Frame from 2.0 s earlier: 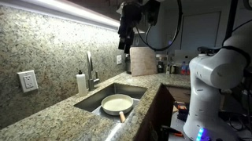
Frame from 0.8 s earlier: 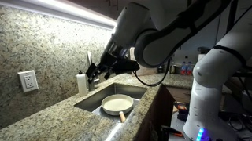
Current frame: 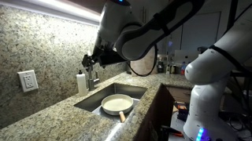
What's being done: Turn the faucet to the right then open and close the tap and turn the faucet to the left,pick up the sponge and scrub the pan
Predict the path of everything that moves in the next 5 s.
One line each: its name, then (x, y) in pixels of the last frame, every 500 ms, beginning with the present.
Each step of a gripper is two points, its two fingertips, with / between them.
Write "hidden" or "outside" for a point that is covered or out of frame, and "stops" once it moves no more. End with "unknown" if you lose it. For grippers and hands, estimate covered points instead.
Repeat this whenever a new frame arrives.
gripper: (103, 67)/(88, 70) (104, 66)/(89, 70) (103, 66)/(90, 69) (99, 67)/(87, 69) (99, 65)/(87, 67) (98, 66)/(86, 68) (99, 64)/(88, 66) (99, 65)/(87, 67) (99, 67)/(88, 69) (102, 69)/(91, 71) (108, 69)/(97, 71)

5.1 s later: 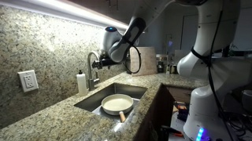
gripper: (108, 69)/(98, 70) (110, 65)/(100, 66) (111, 62)/(101, 63) (110, 64)/(100, 61) (112, 67)/(103, 63) (109, 60)/(100, 55) (118, 60)/(109, 55) (126, 59)/(118, 53) (124, 61)/(116, 54) (124, 60)/(116, 52) (122, 54)/(115, 47)

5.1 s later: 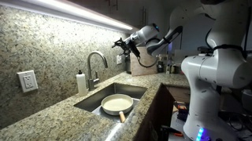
gripper: (119, 55)/(112, 48) (122, 62)/(116, 56) (120, 65)/(114, 59) (118, 66)/(111, 60) (115, 63)/(108, 59) (113, 65)/(107, 63) (111, 66)/(105, 64) (111, 67)/(105, 65) (109, 68)/(102, 66) (105, 70)/(99, 69) (107, 71)/(101, 70)

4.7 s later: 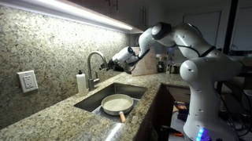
gripper: (106, 70)/(100, 70) (105, 71)/(99, 71) (105, 72)/(99, 71) (104, 73)/(98, 72) (108, 70)/(102, 70) (108, 70)/(102, 69) (107, 71)/(101, 71) (105, 72)/(99, 71) (103, 67)/(97, 66) (102, 68)/(96, 66) (103, 70)/(97, 68)

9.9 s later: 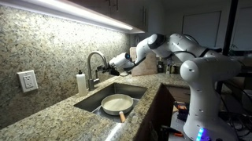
gripper: (102, 73)/(96, 71) (103, 73)/(97, 71) (103, 73)/(97, 72) (104, 73)/(97, 72) (104, 73)/(98, 72) (104, 73)/(98, 72) (103, 70)/(97, 69) (103, 68)/(97, 66) (104, 69)/(98, 67) (105, 71)/(99, 70) (105, 72)/(99, 71)

